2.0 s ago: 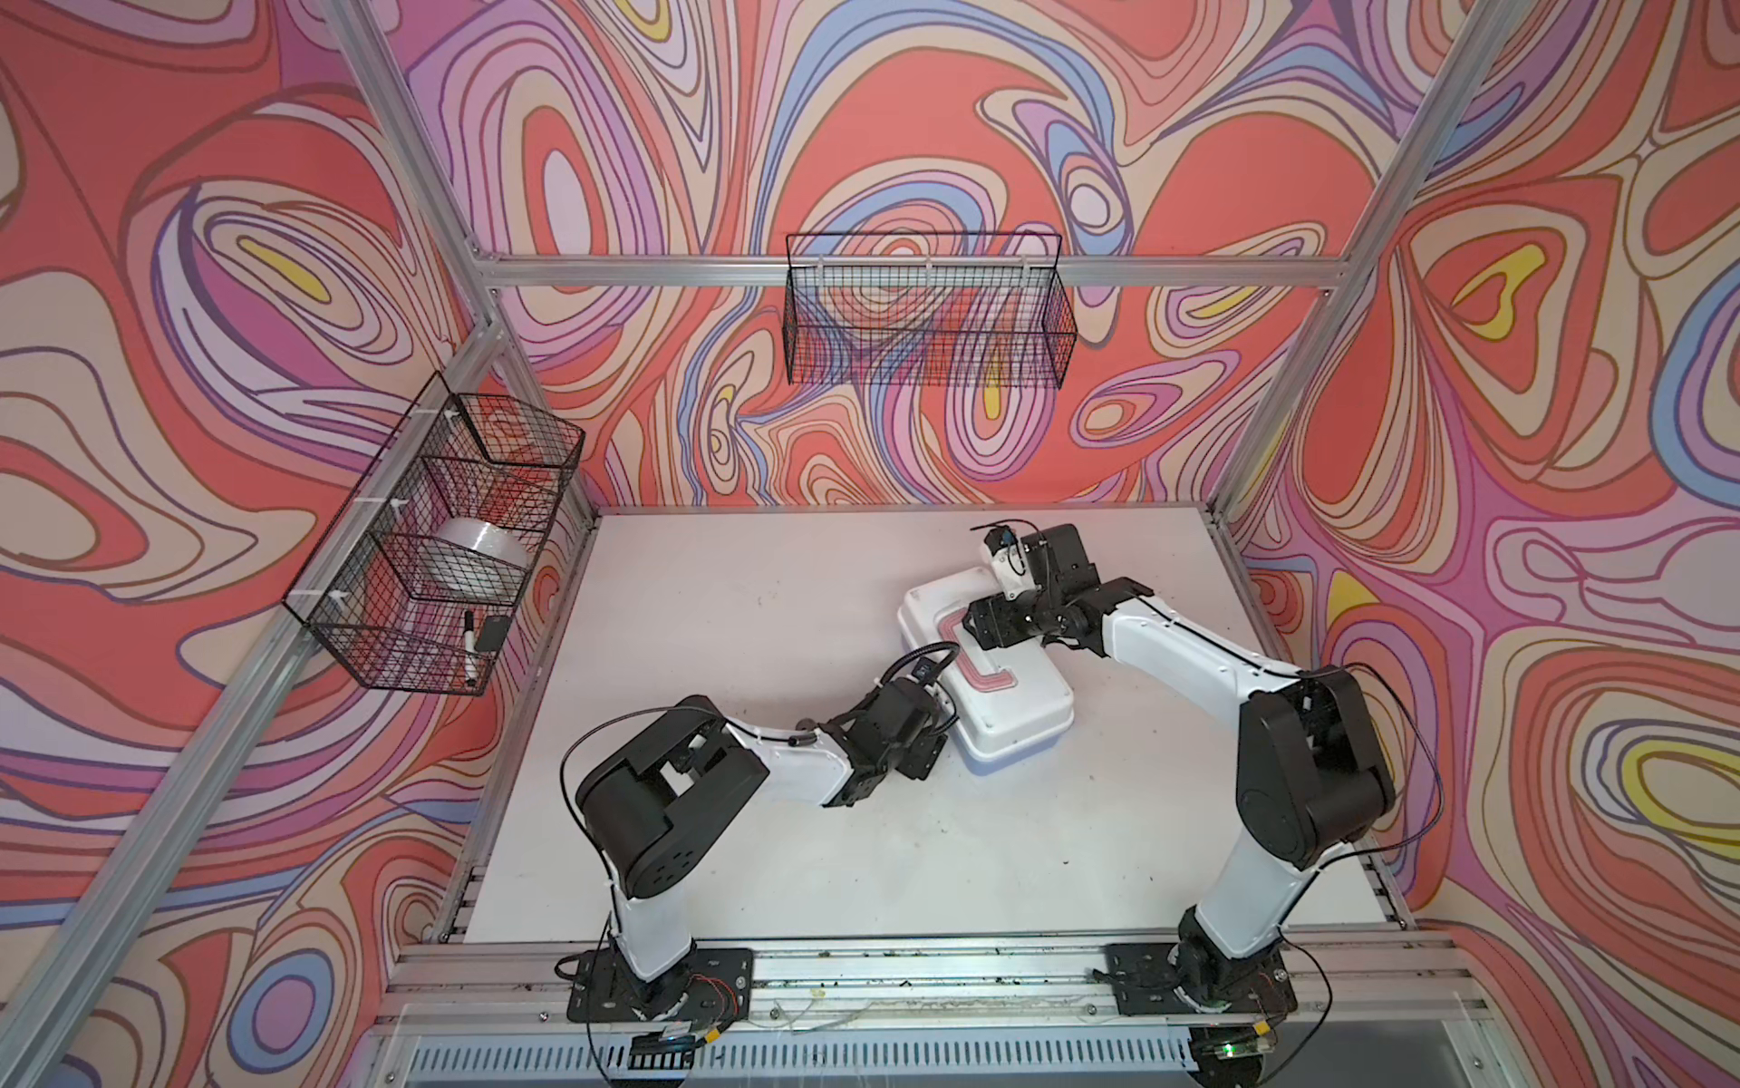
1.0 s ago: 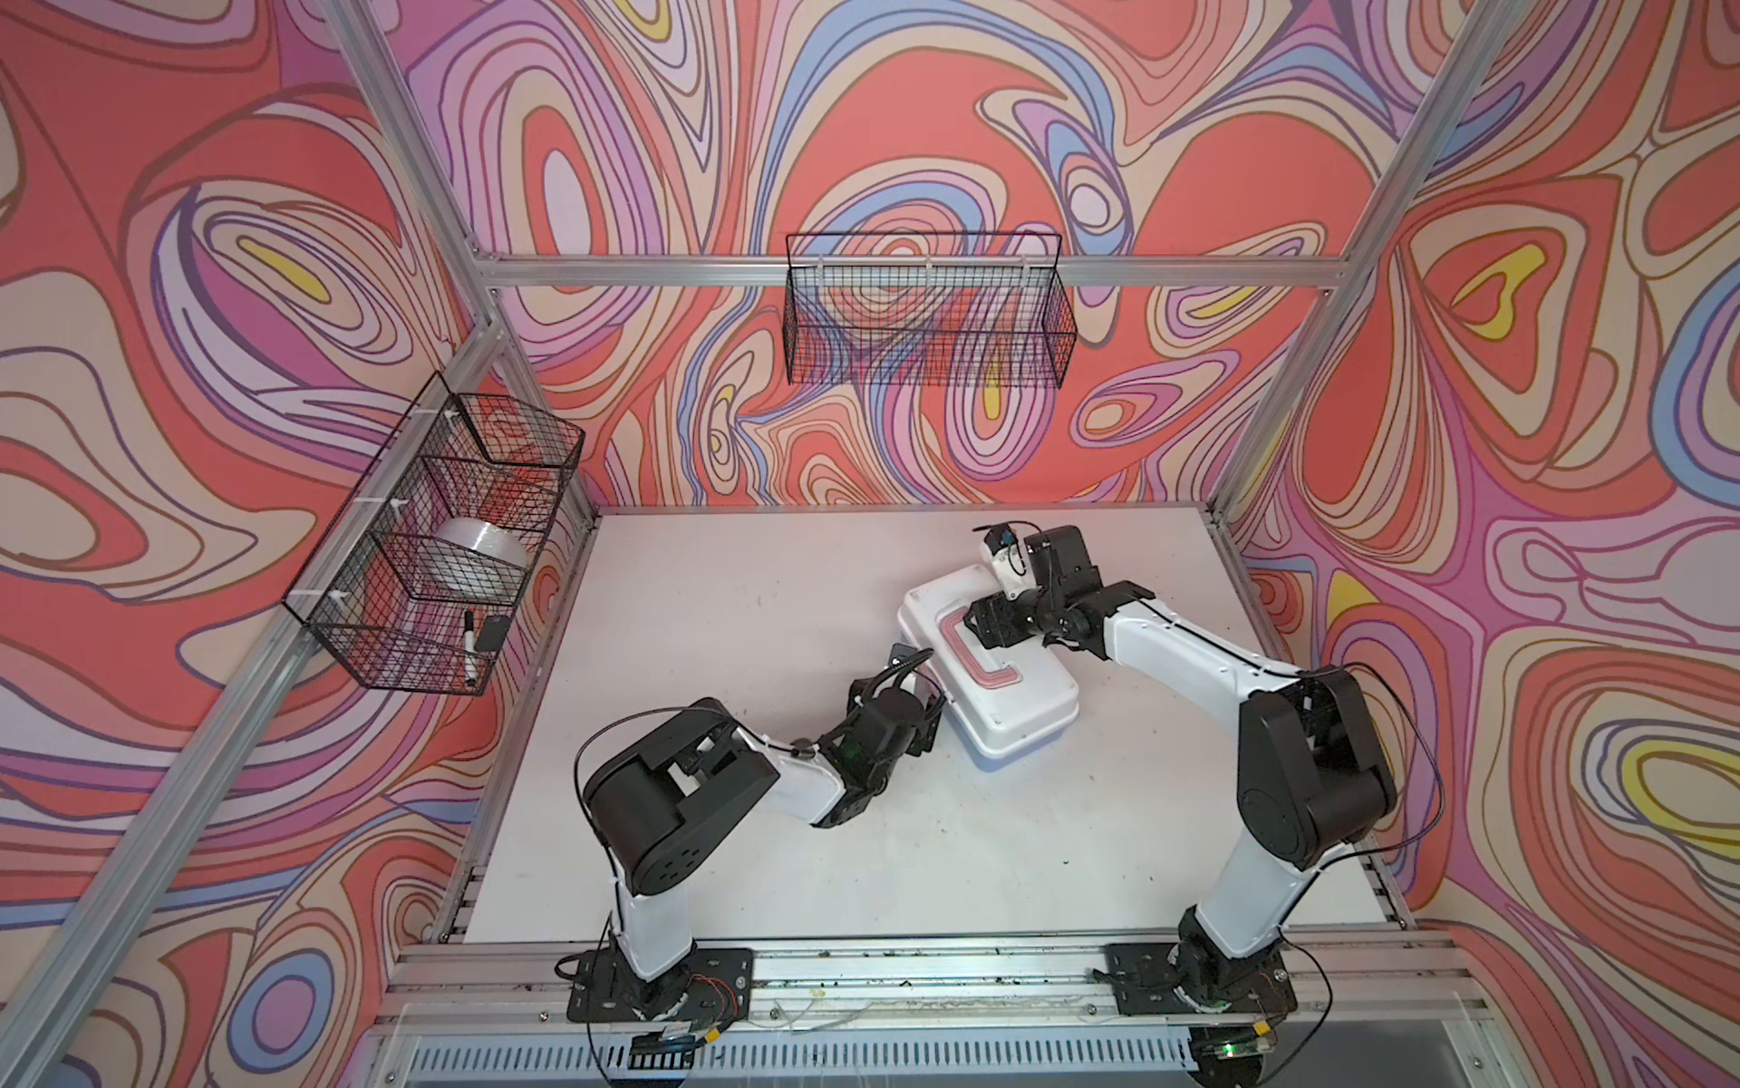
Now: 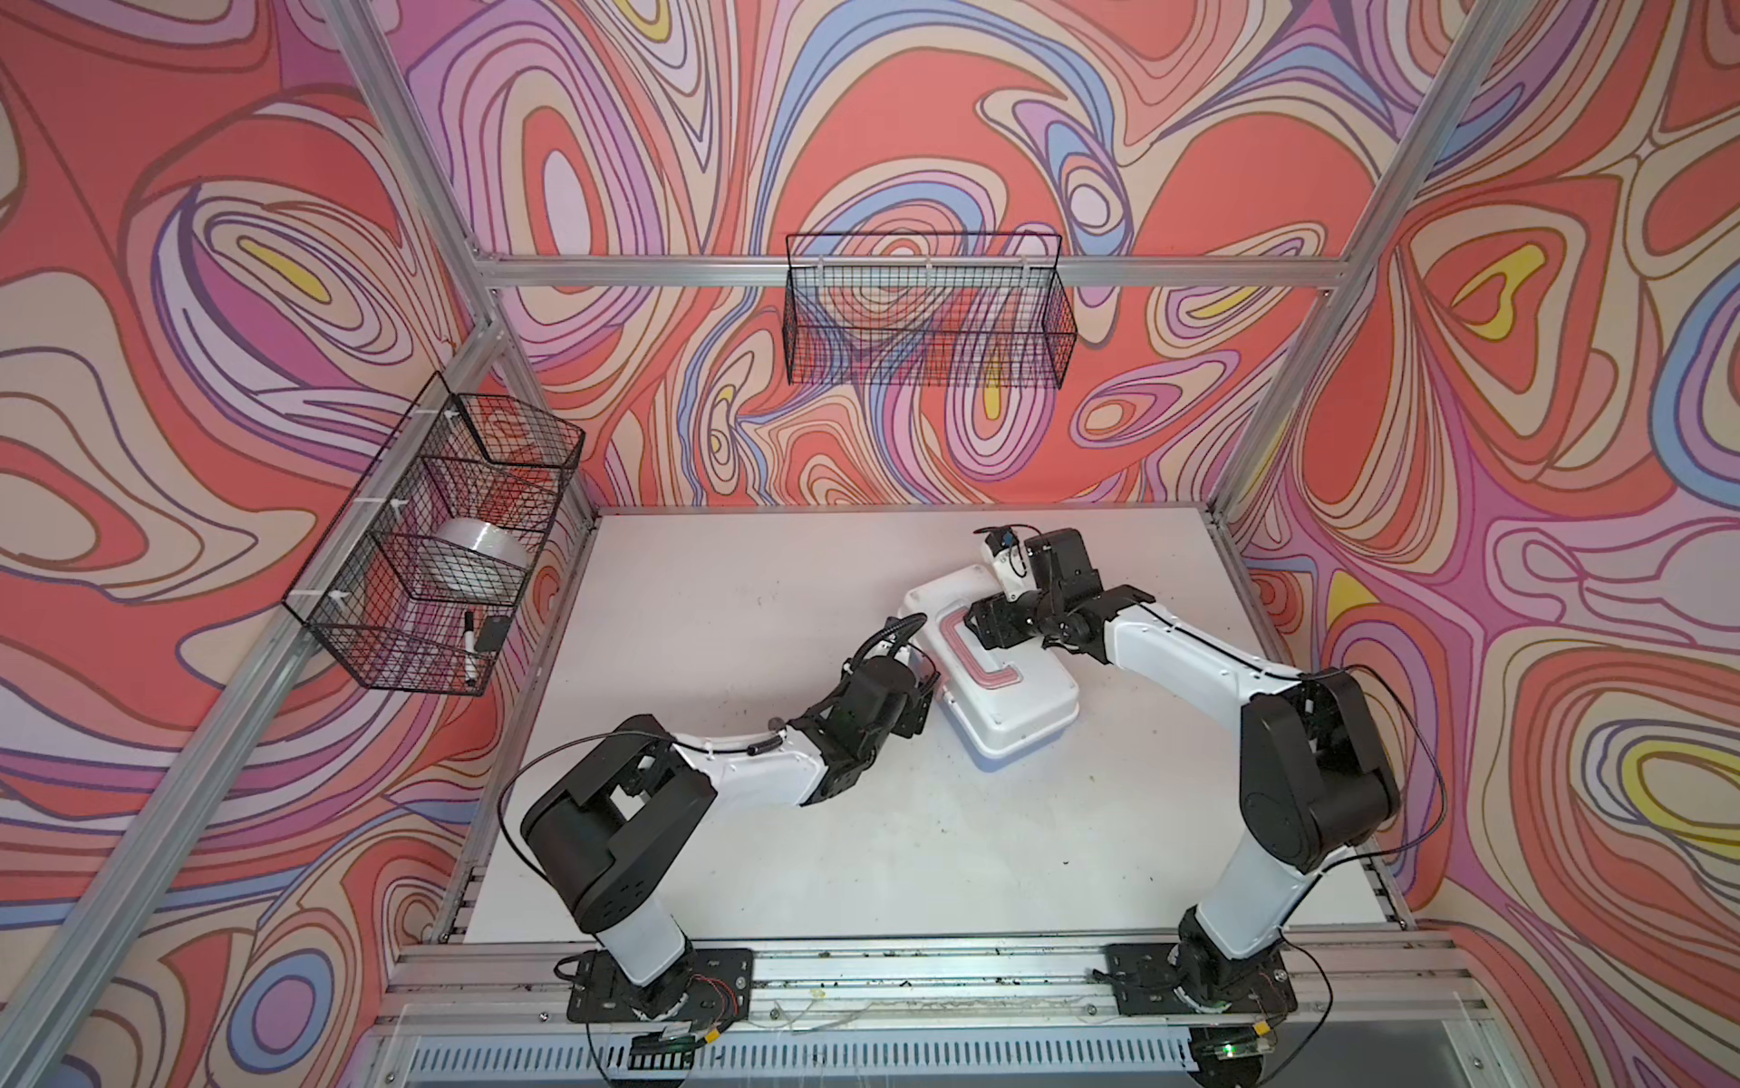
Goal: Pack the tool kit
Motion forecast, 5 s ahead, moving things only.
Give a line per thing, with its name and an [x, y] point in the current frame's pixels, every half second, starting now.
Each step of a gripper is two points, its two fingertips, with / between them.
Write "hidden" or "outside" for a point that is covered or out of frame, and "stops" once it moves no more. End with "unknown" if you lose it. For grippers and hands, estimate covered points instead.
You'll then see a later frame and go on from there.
robot's right gripper: [967, 624]/[1008, 607] [982, 620]/[1027, 608] [991, 626]/[1037, 615] [992, 623]/[1048, 606] [1003, 608]/[1040, 598] [949, 628]/[956, 626] [946, 652]/[946, 652] stops

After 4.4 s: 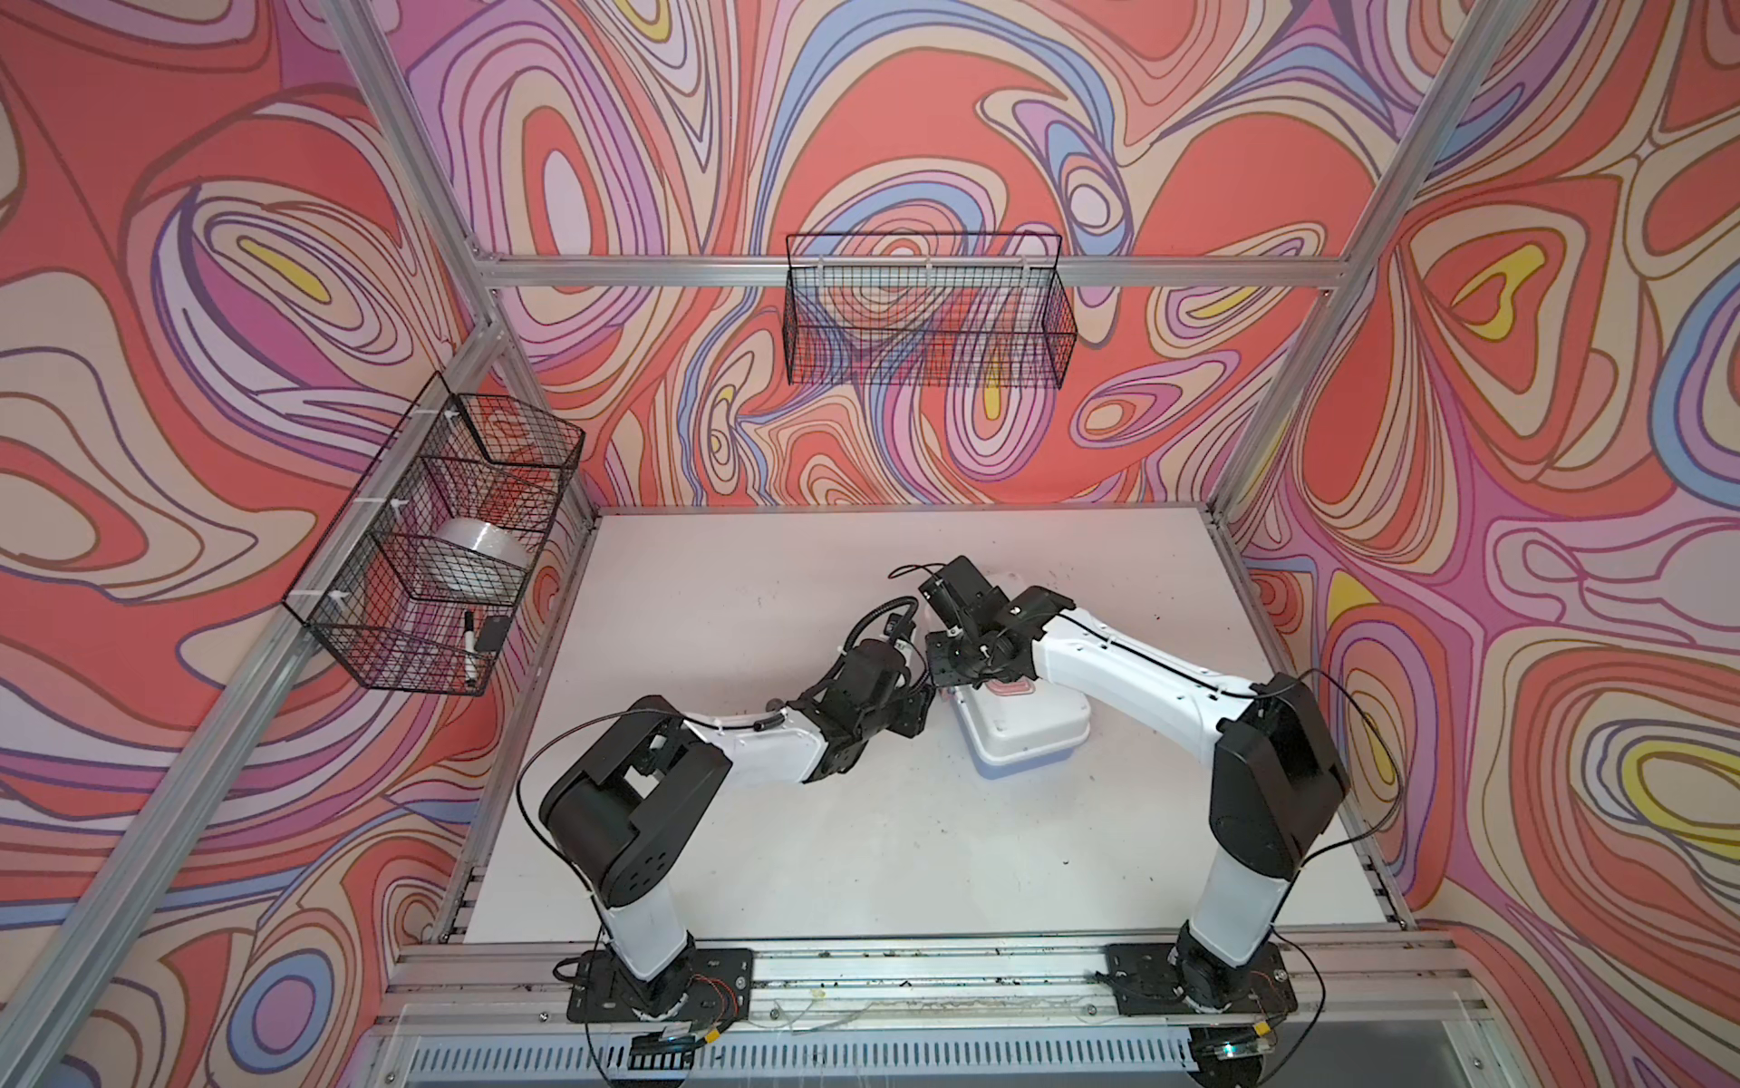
robot's left gripper: [900, 678]/[934, 690] [900, 679]/[935, 690] [901, 674]/[936, 685] [902, 664]/[938, 674] [900, 665]/[936, 675] [900, 666]/[936, 675] [905, 665]/[940, 673] [906, 664]/[941, 671] [907, 664]/[942, 670] [912, 666]/[945, 669] [923, 652]/[958, 654]
robot's right gripper: [950, 664]/[950, 664] [950, 664]/[950, 664] [950, 656]/[950, 656] [950, 658]/[950, 658] [952, 670]/[952, 670] [950, 670]/[950, 670] [949, 667]/[949, 667] [943, 650]/[943, 650] [997, 657]/[997, 657] stops

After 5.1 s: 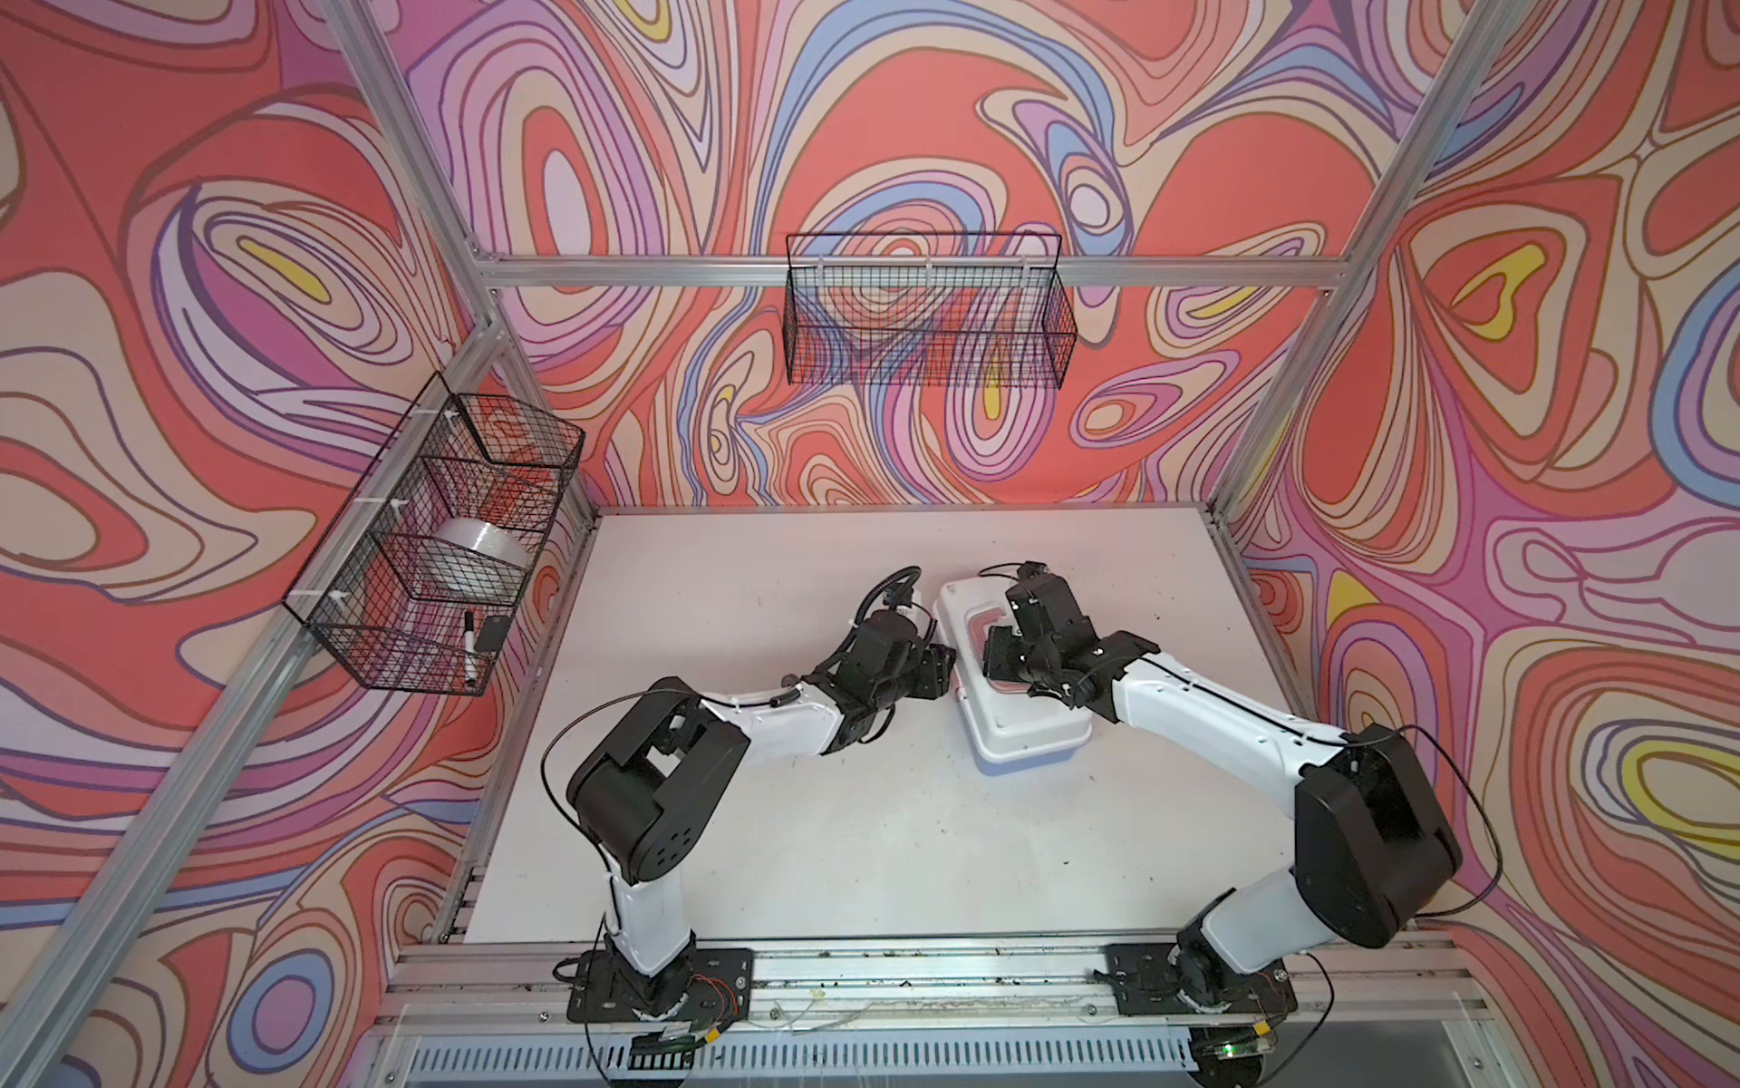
white tool box with pink handle: [1014, 675] [1013, 675] [1003, 675] [977, 677] [953, 680] stops
robot's left gripper: [924, 654]/[957, 656] [913, 649]/[958, 654] [893, 679]/[943, 698] [883, 704]/[926, 733] [876, 725]/[907, 752] [880, 713]/[910, 739] [890, 710]/[918, 735] stops
robot's right gripper: [992, 653]/[992, 653] [992, 652]/[992, 652] [980, 650]/[980, 650] [956, 657]/[956, 657] [939, 677]/[939, 677] stops

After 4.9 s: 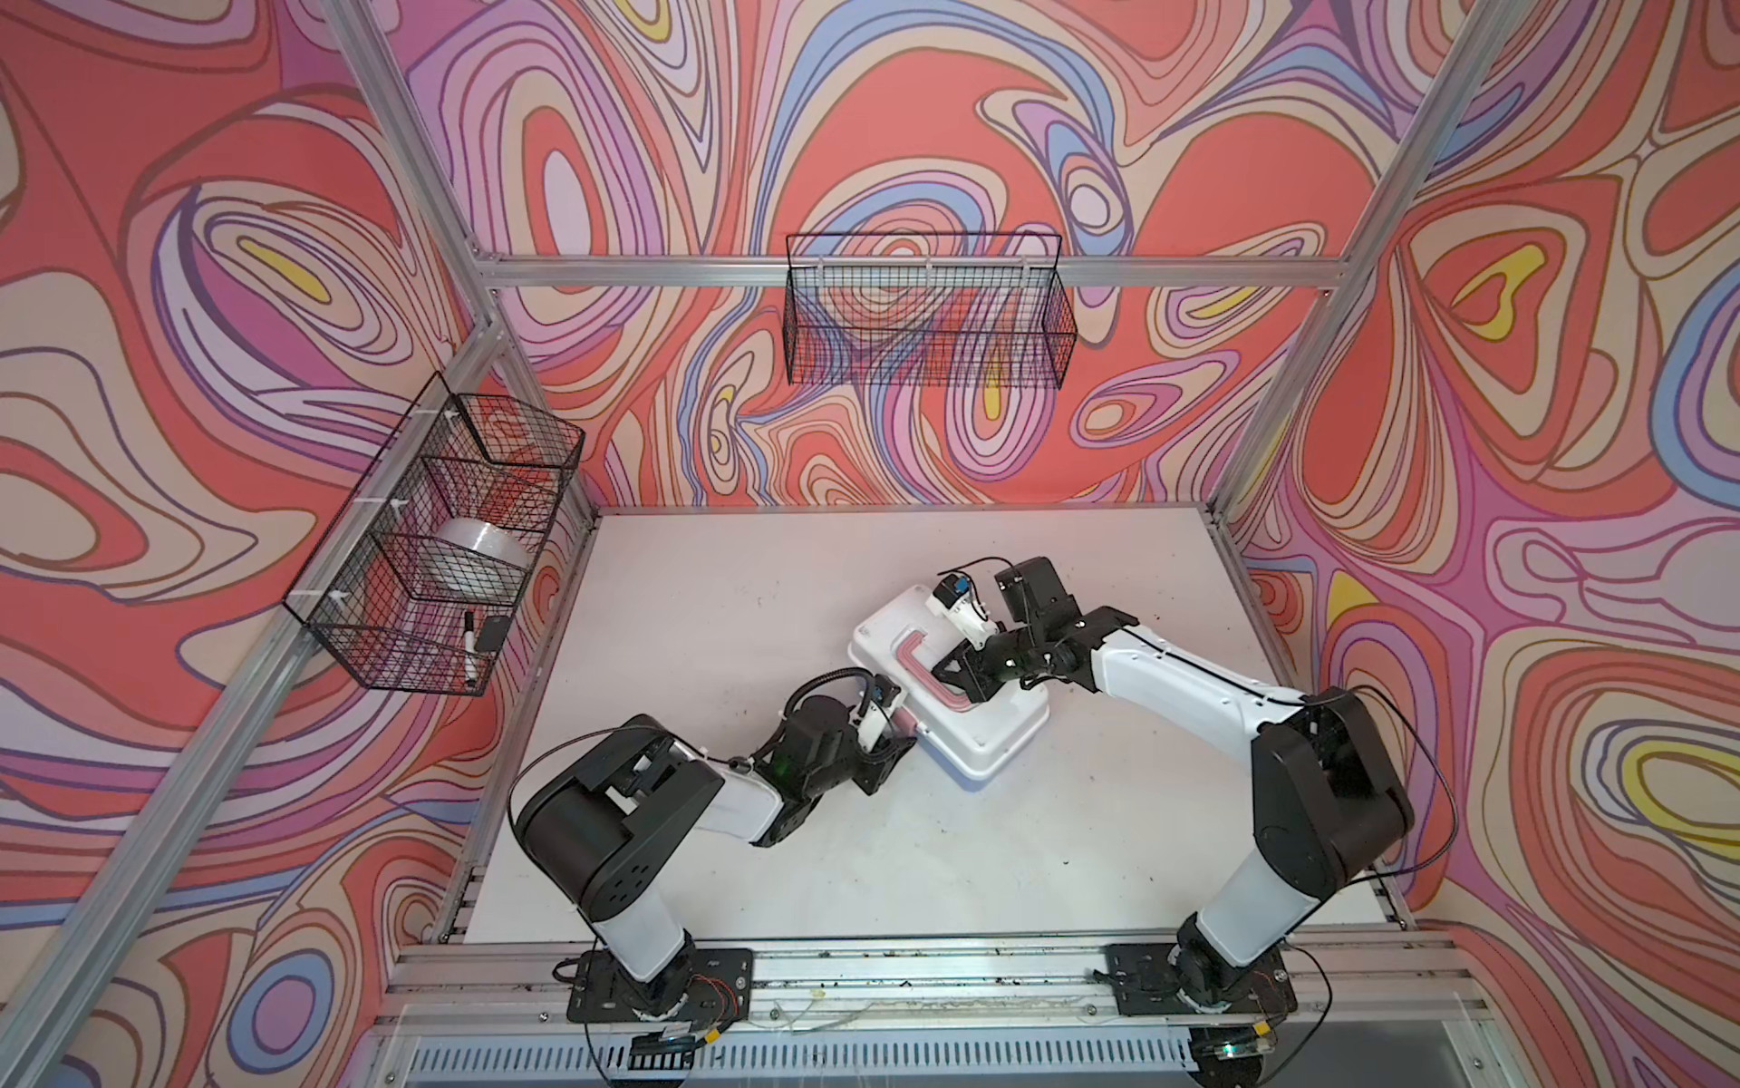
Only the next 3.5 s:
robot's left gripper: [892, 720]/[913, 740] [889, 721]/[910, 741] [890, 721]/[910, 740] [899, 712]/[919, 732] [881, 697]/[926, 736] [817, 680]/[879, 711] [676, 698]/[749, 693] [649, 692]/[716, 682]
robot's right gripper: [935, 680]/[935, 680] [934, 679]/[934, 679] [934, 679]/[934, 679] [934, 675]/[934, 675] [929, 662]/[929, 662] [927, 611]/[968, 604] [1094, 646]/[1154, 644] [1095, 646]/[1158, 650]

